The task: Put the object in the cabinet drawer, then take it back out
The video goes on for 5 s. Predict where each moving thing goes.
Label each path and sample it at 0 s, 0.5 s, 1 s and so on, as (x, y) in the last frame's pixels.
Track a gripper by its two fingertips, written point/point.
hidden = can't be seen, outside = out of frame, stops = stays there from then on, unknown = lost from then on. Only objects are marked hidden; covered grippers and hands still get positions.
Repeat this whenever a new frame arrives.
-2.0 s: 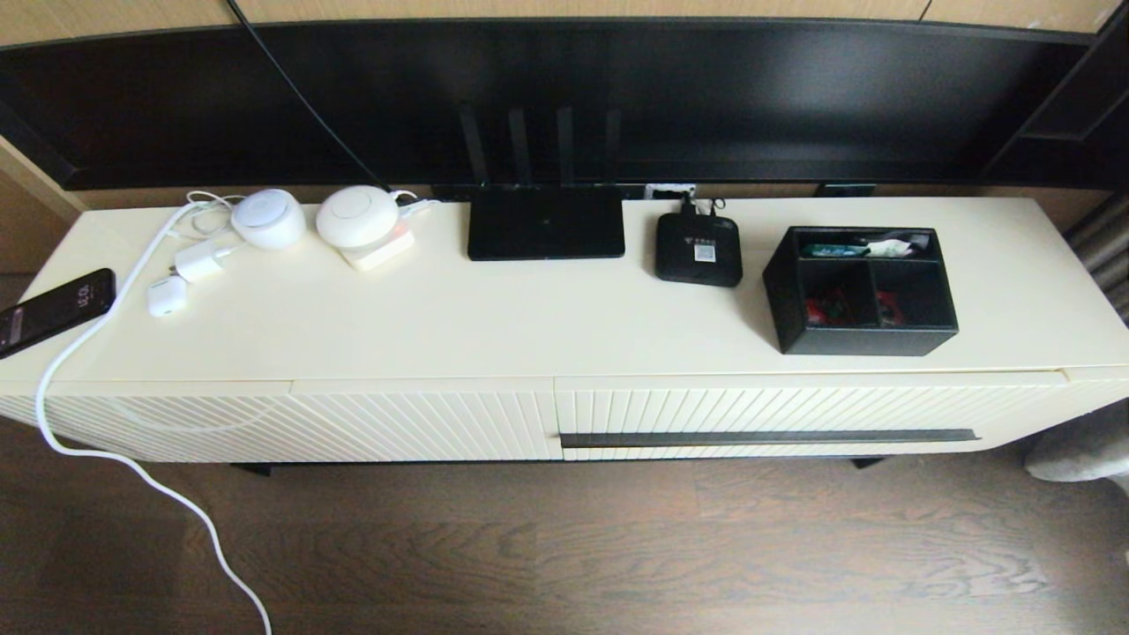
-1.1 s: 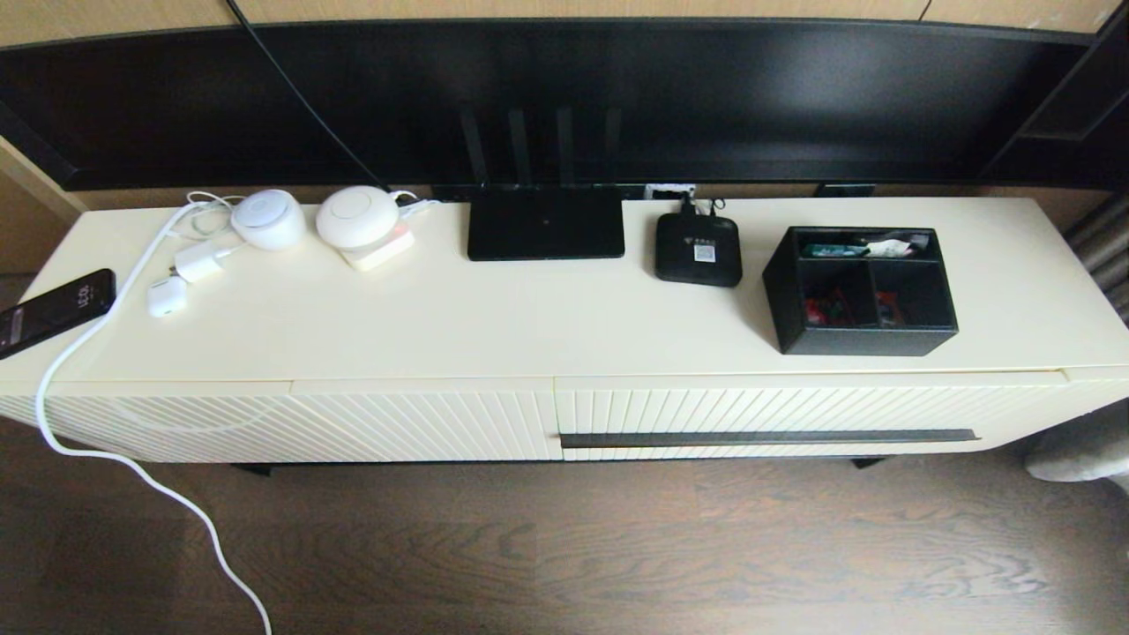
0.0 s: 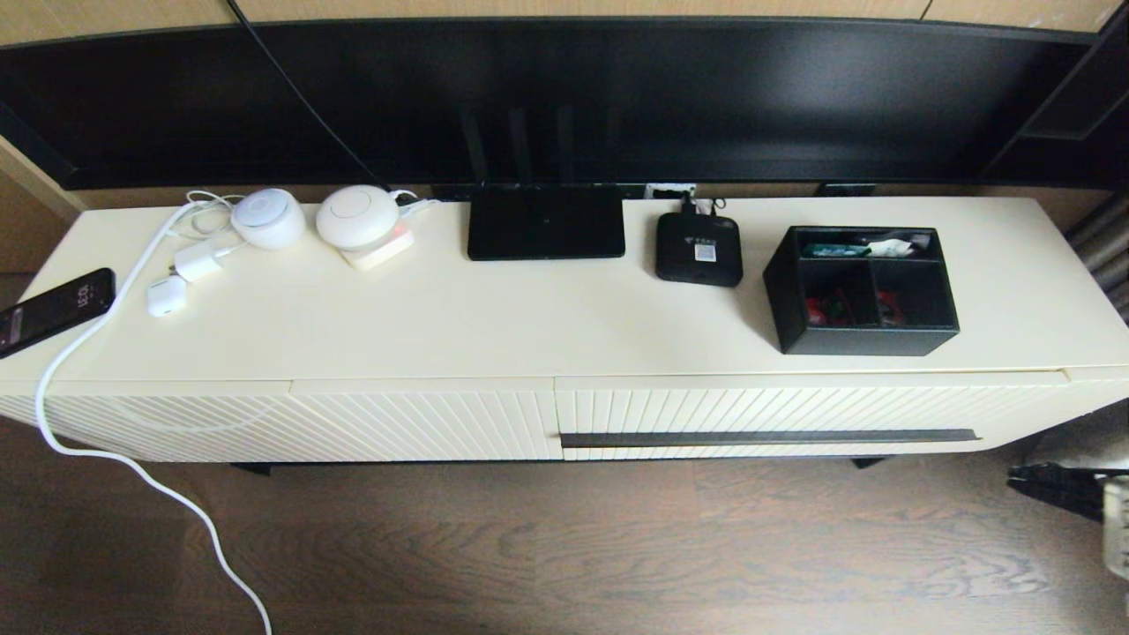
robot's right gripper: (1026, 479)/(1026, 476) (872, 515)/(872, 513) (817, 526)/(816, 524) (807, 541)/(796, 501) (786, 533)/(774, 466) (765, 524)/(763, 450) (756, 516)/(757, 441) (756, 517)/(758, 442) (759, 523)/(760, 447) (774, 564)/(769, 483) (796, 585)/(789, 496)

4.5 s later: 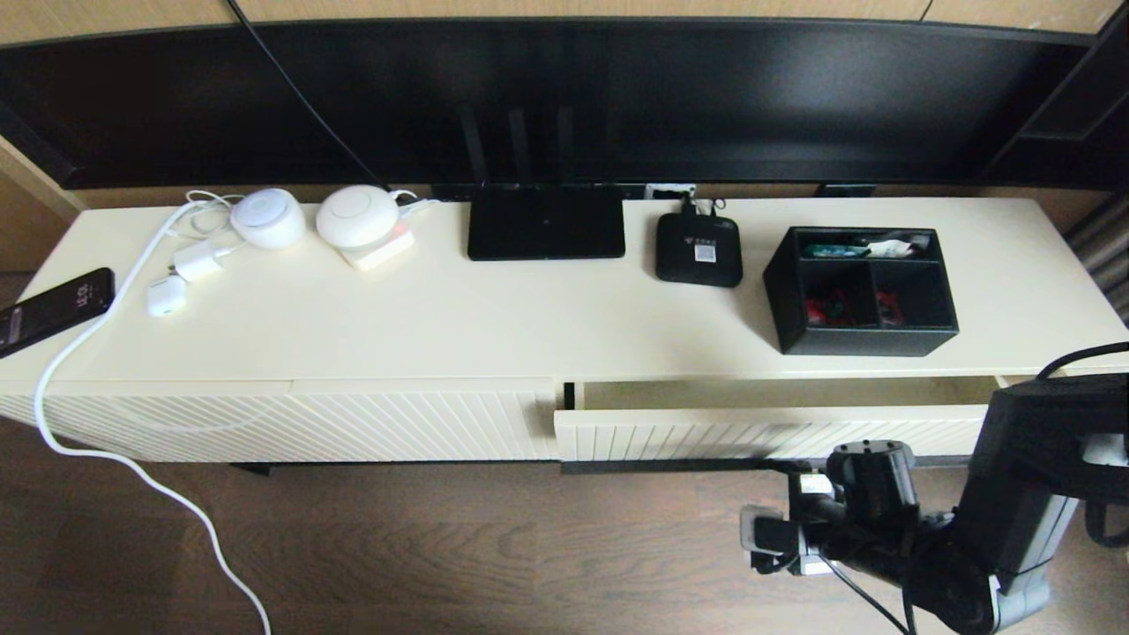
cream drawer with black handle: (799, 418) (801, 421) (802, 425) (803, 425) (803, 425) (803, 425) (803, 425) (803, 425) (803, 425) (805, 435) (808, 447)
robot's right gripper: (773, 562)/(769, 481) (795, 588)/(788, 499) (813, 563)/(810, 480) (845, 518)/(845, 513) (896, 450)/(897, 448) (864, 420)/(866, 420) (828, 412)/(830, 412) (817, 401)/(818, 401) (811, 396)/(813, 396) (826, 432)/(828, 432) (841, 481)/(843, 481)

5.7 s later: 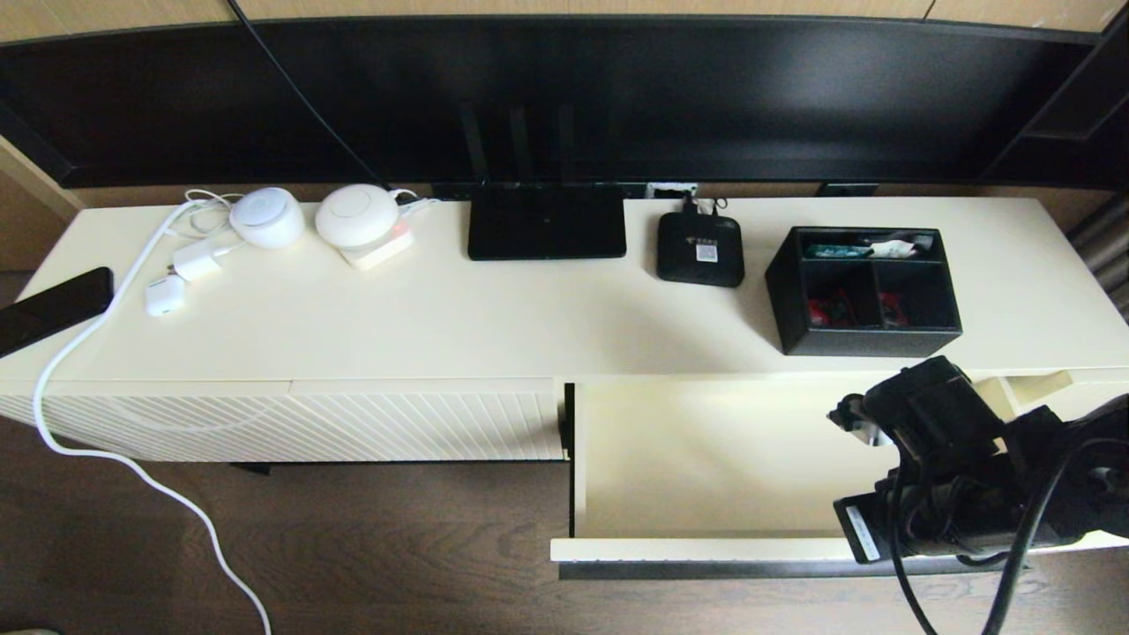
cream drawer with black handle: (815, 474) (820, 501) stops
robot's right gripper: (864, 565)/(866, 564) (896, 620)/(898, 619) (889, 579)/(892, 579) (939, 439)/(942, 439) (991, 312)/(1004, 311) (898, 295)/(977, 297) (850, 291)/(943, 295) (823, 286)/(912, 294) (814, 292)/(901, 291) (806, 299)/(891, 297) (803, 291)/(879, 291)

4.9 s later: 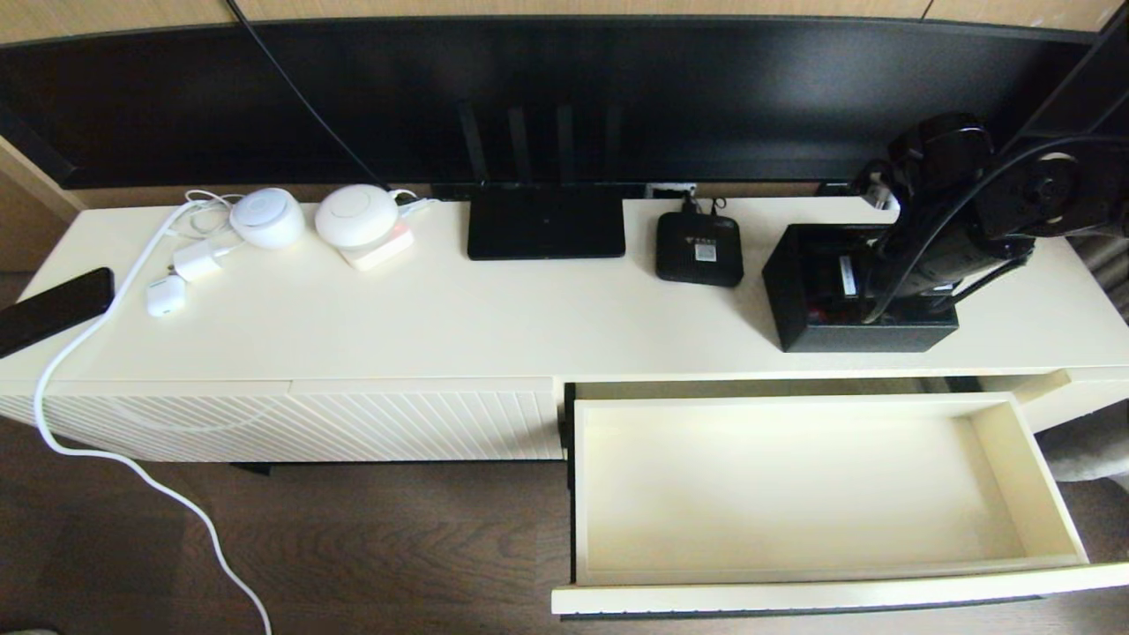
black organizer box: (859, 288) (858, 284) (863, 280) (888, 283) (947, 349) (953, 476) (880, 468) (849, 469) (827, 476) stops
robot's right gripper: (801, 294)/(885, 293) (820, 291)/(861, 291) (838, 291)/(844, 291) (861, 274)/(867, 274) (917, 341)/(924, 340) (928, 487)/(935, 487) (853, 470)/(859, 470) (820, 461)/(826, 460) (810, 474)/(816, 474) (794, 479)/(825, 478) (793, 459)/(859, 454)

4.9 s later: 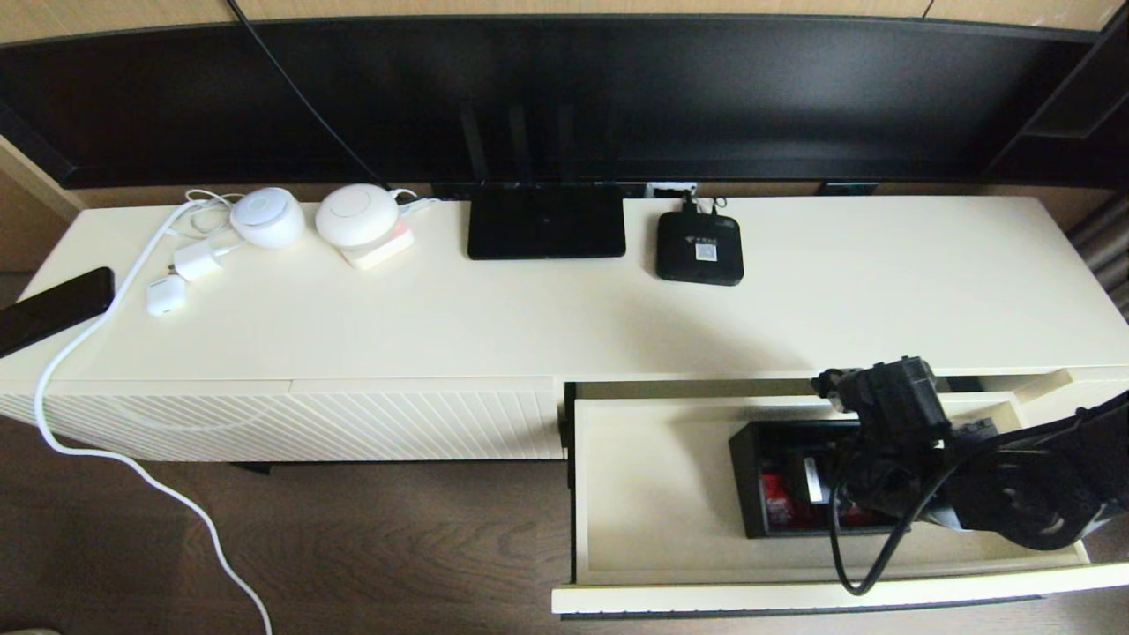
cream drawer with black handle: (820, 501) (820, 501) (820, 501) (820, 501) (820, 501) (817, 486) (813, 467) (808, 447) (803, 429) (797, 414) (794, 406)
black organizer box: (820, 476) (819, 472) (819, 469) (819, 469) (819, 469) (813, 451) (806, 426) (798, 400) (788, 371) hidden hidden
robot's right gripper: (786, 470)/(845, 467) (845, 468)/(933, 449) (986, 558)/(1045, 530) outside outside (858, 630)/(860, 628) (823, 572)/(824, 570) (801, 517)/(802, 516) (784, 472)/(786, 471) (768, 431)/(770, 430) (761, 412)/(763, 412)

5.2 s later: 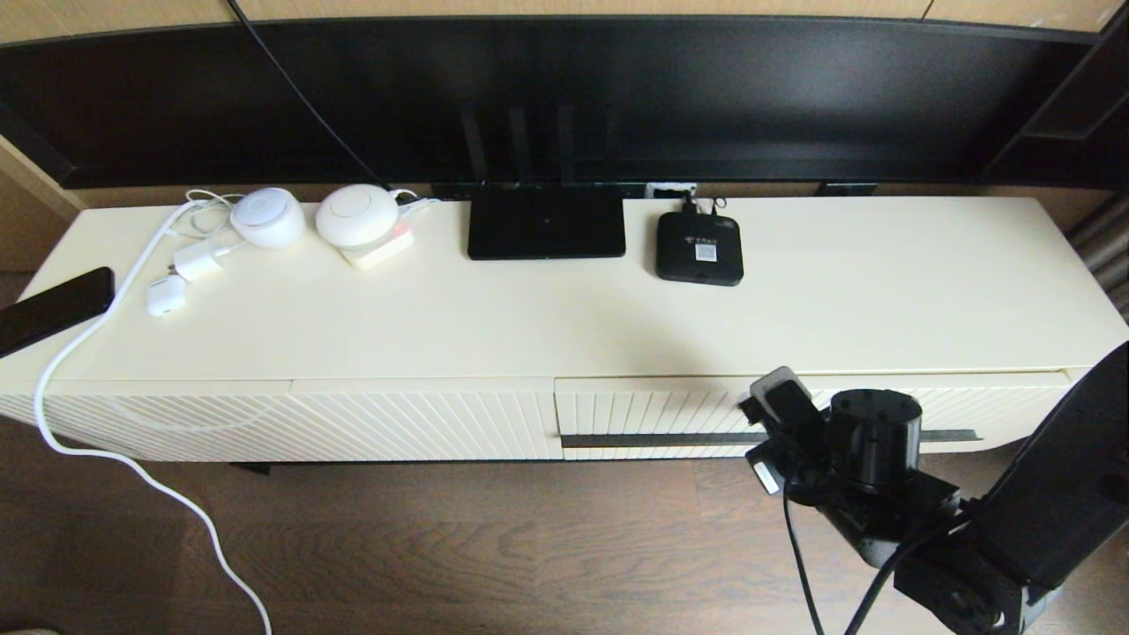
robot's right gripper: (763, 414)/(764, 413) (790, 447)/(792, 446) (880, 477)/(882, 475) (1039, 597)/(1041, 595) outside (1040, 609)/(1042, 606) (870, 521)/(871, 519) (814, 576)/(819, 520) (783, 586)/(784, 504) (752, 564)/(756, 481) (743, 550)/(748, 468)

